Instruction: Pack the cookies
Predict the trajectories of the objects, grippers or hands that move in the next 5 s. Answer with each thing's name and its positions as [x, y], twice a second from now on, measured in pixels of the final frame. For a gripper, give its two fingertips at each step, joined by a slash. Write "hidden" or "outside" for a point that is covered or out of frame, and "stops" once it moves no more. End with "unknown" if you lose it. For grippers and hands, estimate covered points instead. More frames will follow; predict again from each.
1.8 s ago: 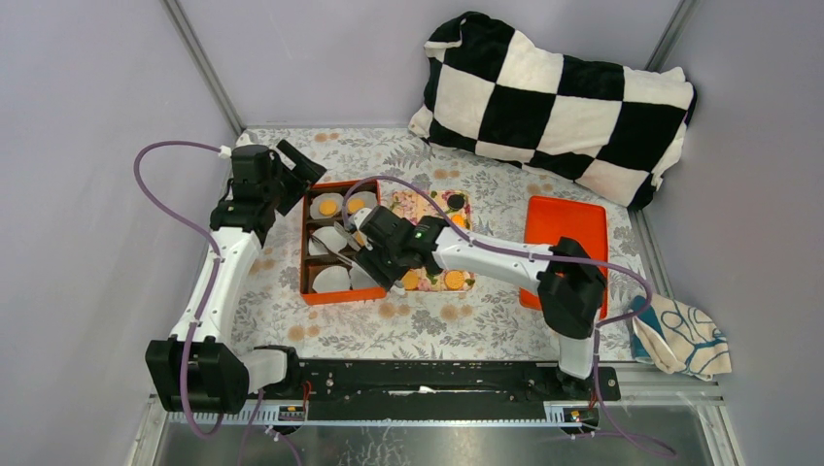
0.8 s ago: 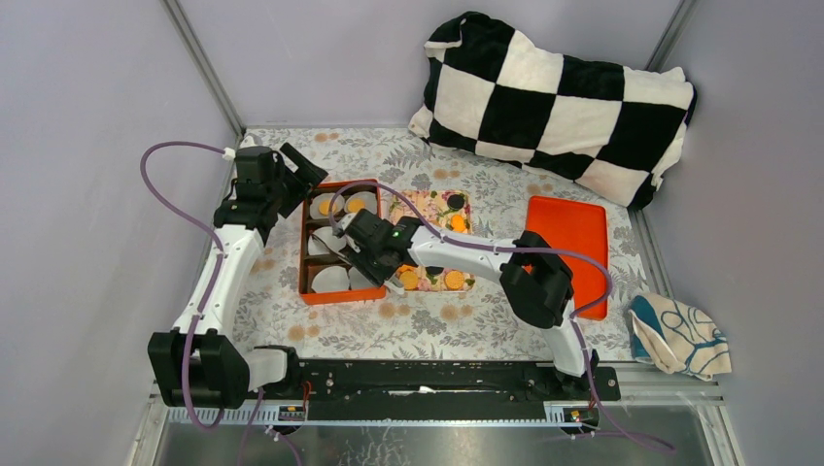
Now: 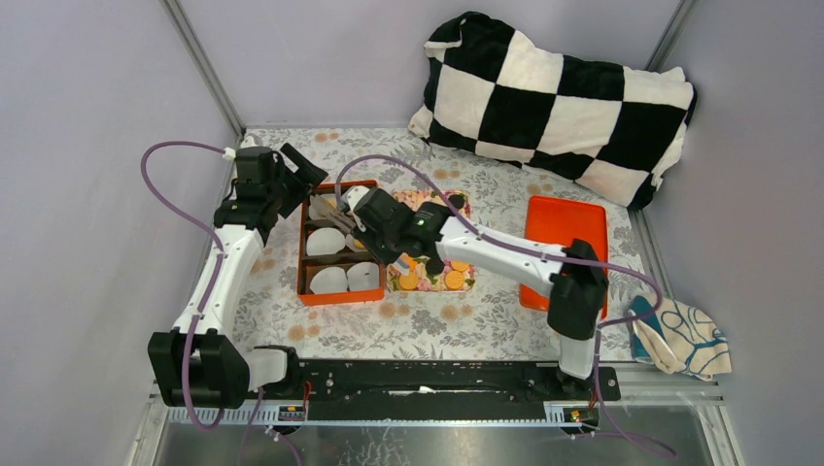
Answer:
metal tongs: [364, 236] [409, 249] [428, 257] [430, 260] [428, 257] [403, 244] [362, 240] [353, 244] [383, 244] [433, 256] [455, 268]
round orange cookie: hidden hidden hidden hidden hidden [376, 214] [332, 220] [324, 234] stops
robot's left gripper: [303, 195]/[325, 172] [305, 195]/[327, 172] [307, 193]/[329, 171] [308, 193]/[329, 171] [309, 194]/[331, 172] [307, 189]/[328, 166] [282, 160]/[305, 134] [276, 163]/[300, 138] [281, 169]/[305, 144] [294, 175]/[317, 152] [297, 179]/[320, 156]
robot's right gripper: [377, 256]/[382, 249] [433, 267]/[442, 260] [445, 278]/[457, 270] [446, 288]/[459, 278] [442, 288]/[451, 280] [418, 258]/[428, 251] [369, 257]/[377, 249] [354, 255]/[366, 244] [392, 252]/[404, 241] [448, 285]/[461, 276] [460, 293]/[475, 285]

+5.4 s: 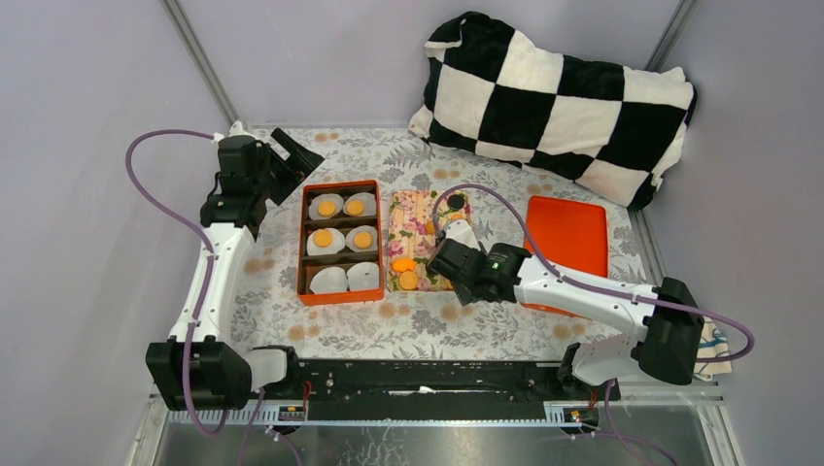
metal tongs: [458, 269] [456, 269] [423, 272] [379, 275] [356, 286] [369, 302] [403, 337] [403, 337] [403, 337] [401, 335] [405, 319]
round black cookie: hidden hidden hidden [322, 260] [314, 269] [314, 277] stops
robot's left gripper: [299, 180]/[321, 157] [301, 181]/[323, 159] [300, 182]/[322, 159] [283, 184]/[305, 160] [271, 184]/[294, 158] [274, 184]/[297, 159] [280, 188]/[302, 164] [284, 191]/[306, 168] stops
robot's right gripper: [467, 290]/[483, 282] [469, 291]/[483, 284] [453, 276]/[463, 270] [394, 278]/[402, 269] [367, 297]/[374, 287] [359, 297]/[370, 281] [401, 311]/[413, 293] [422, 324]/[436, 306] [417, 332]/[427, 317] [412, 327]/[414, 324] [421, 307]/[422, 306]

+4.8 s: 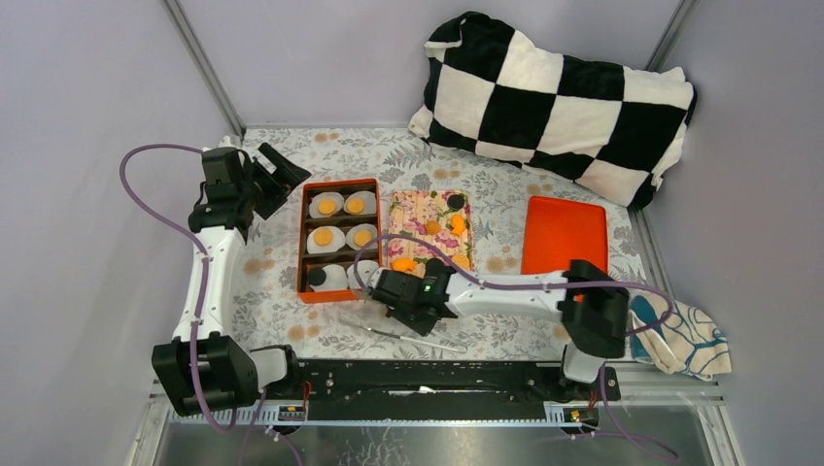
metal tongs: [400, 333] [434, 280] [478, 224] [483, 211] [487, 211] [490, 211] [493, 212] [483, 185] [484, 191] [473, 212] [462, 262]
robot's left gripper: [287, 195]/[308, 172] [288, 193]/[309, 170] [289, 192]/[310, 169] [291, 193]/[312, 170] [293, 192]/[313, 169] [295, 190]/[315, 168] [296, 191]/[317, 169] [298, 188]/[319, 166] stops
robot's right gripper: [422, 324]/[422, 323] [445, 261]/[446, 260] [492, 229]/[493, 229] [499, 219]/[499, 218] [492, 220]/[516, 219] [483, 232]/[506, 231] [491, 230]/[499, 229] [484, 203]/[494, 202] [486, 214]/[496, 213] [472, 225]/[483, 222] [464, 276]/[475, 271]

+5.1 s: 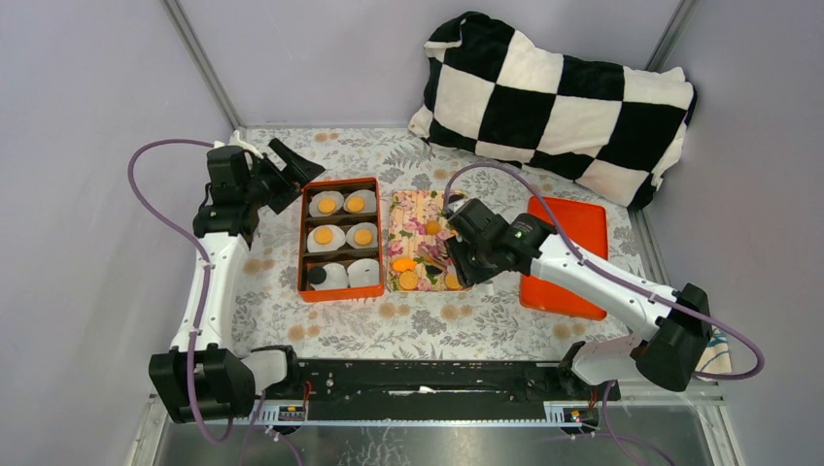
metal tongs: [461, 269] [463, 281] [458, 266] [405, 273] [397, 269] [398, 264] [460, 226] [501, 233] [507, 243] stops
round black cookie: [435, 266] [436, 264] [431, 250] [372, 264] [363, 271] [362, 277] [362, 278] [362, 278] [362, 278] [362, 278] hidden
robot's left gripper: [303, 188]/[323, 167] [304, 188]/[325, 167] [304, 188]/[324, 166] [302, 187]/[322, 165] [301, 187]/[322, 165] [301, 186]/[322, 164] [320, 179]/[327, 172] [339, 183]/[339, 183] [360, 222]/[360, 222] [388, 276]/[388, 276] [392, 281]/[392, 281]
robot's right gripper: [461, 281]/[474, 275] [467, 298]/[481, 291] [459, 276]/[471, 270] [403, 284]/[414, 275] [398, 296]/[410, 285] [405, 281]/[412, 275] [480, 237]/[490, 234] [502, 251]/[510, 250] [495, 263]/[520, 261] [492, 239]/[519, 239] [488, 261]/[488, 261]

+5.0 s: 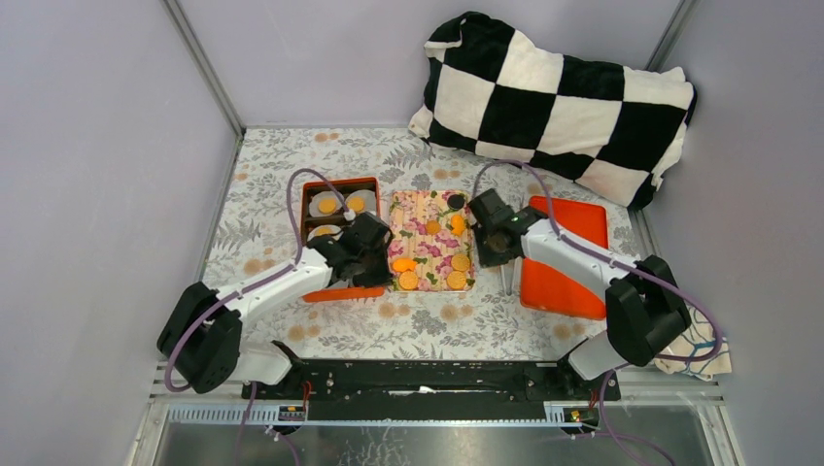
orange compartment box: [341, 239] [341, 239] [341, 239] [354, 247] [382, 259] [409, 262] stops
floral tray: [430, 241] [430, 241] [430, 215] [433, 201] [441, 197] [449, 192] stops
orange lid: [564, 259] [564, 259] [564, 259] [564, 259] [564, 259] [566, 259] [571, 260] [578, 263] [578, 268] [545, 235] [492, 216]
metal tongs: [509, 243] [509, 243] [509, 243] [509, 243] [510, 243] [515, 243] [515, 243] [515, 243] [515, 243] [515, 243] [526, 245]
round orange cookie: [323, 236] hidden [323, 236] [323, 237] hidden [384, 272] stops
round black cookie: hidden hidden hidden hidden [375, 302] [414, 303] stops
round black cookie: hidden [362, 278] hidden hidden [418, 287] [449, 275] stops
robot's left gripper: [393, 283]/[393, 283] [387, 271]/[387, 271] [357, 277]/[357, 277] [392, 294]/[392, 294] [440, 282]/[440, 282] [478, 252]/[478, 252] [450, 222]/[450, 222] [445, 213]/[445, 213] [443, 217]/[443, 217] [438, 217]/[448, 215] [442, 210]/[457, 203]
robot's right gripper: [486, 264]/[486, 264] [454, 313]/[454, 313] [452, 265]/[452, 265] [448, 243]/[448, 243] [455, 213]/[455, 213] [491, 184]/[501, 184] [519, 261]/[532, 262] [524, 290]/[534, 292] [530, 288]/[530, 288] [510, 251]/[510, 251] [467, 245]/[467, 245]

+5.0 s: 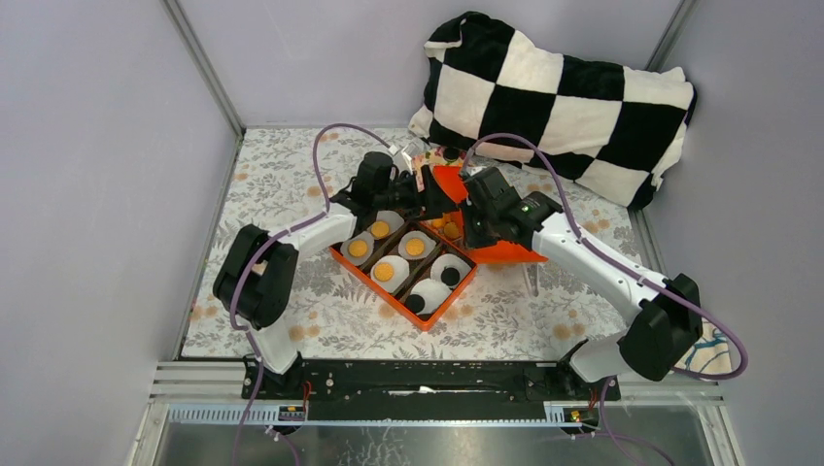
orange compartment box: [403, 263] [403, 263] [403, 263] [403, 263] [403, 263] [403, 263] [403, 263] [403, 263] [403, 263] [408, 267] [416, 274]
orange lid: [488, 215] [480, 201] [467, 200] [444, 173] [436, 174] [433, 177] [426, 179] [428, 168] [450, 143] [460, 155] [456, 176]
round orange cookie: [384, 272] [384, 272] [384, 272] [384, 272] [384, 272] [384, 272] [384, 272] [384, 272] [384, 272] [390, 278] [398, 286]
round black cookie: [415, 303] [415, 303] [415, 303] [415, 303] [415, 303] [415, 303] [415, 303] [415, 303] [415, 303] [423, 307] [433, 313]
robot's left gripper: [442, 212]/[457, 205] [451, 212]/[454, 209] [447, 210]/[449, 209] [423, 173]/[425, 171] [413, 181]/[415, 178] [412, 180]/[414, 178] [407, 180]/[409, 177] [406, 189]/[418, 170] [388, 141]/[388, 141] [331, 215]/[331, 215] [335, 259]/[335, 259]
robot's right gripper: [465, 242]/[465, 242] [444, 238]/[444, 238] [440, 237]/[449, 233] [450, 253]/[464, 242] [443, 233]/[458, 223] [436, 235]/[452, 223] [430, 227]/[438, 221] [437, 220]/[441, 217] [450, 202]/[456, 200] [474, 192]/[479, 191] [465, 209]/[470, 207]

